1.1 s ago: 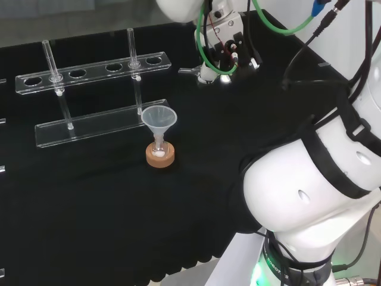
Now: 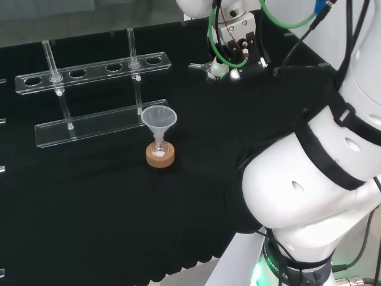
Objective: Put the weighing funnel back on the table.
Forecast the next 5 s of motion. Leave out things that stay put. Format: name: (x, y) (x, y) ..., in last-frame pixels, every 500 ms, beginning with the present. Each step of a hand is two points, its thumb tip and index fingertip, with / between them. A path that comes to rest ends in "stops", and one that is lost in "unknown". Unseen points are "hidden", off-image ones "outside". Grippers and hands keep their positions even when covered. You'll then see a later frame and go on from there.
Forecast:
glass weighing funnel: (207, 68) (207, 72) (207, 76) (206, 83) (205, 91) (205, 94) (204, 96) (204, 98) stops
five-fingered robot hand: (211, 79)/(214, 61) (211, 82)/(213, 64) (210, 83)/(212, 67) (209, 90)/(211, 75) (208, 96)/(209, 83) (207, 99)/(209, 86) (207, 101)/(208, 88) (207, 103)/(208, 89) (206, 103)/(207, 90) (206, 103)/(207, 90) (206, 100)/(206, 84)

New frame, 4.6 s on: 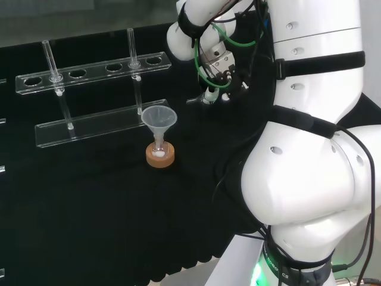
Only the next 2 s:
five-fingered robot hand: (206, 102)/(207, 90) (206, 100)/(206, 82) (206, 97)/(205, 74) (206, 94)/(204, 66) (206, 89)/(205, 59)

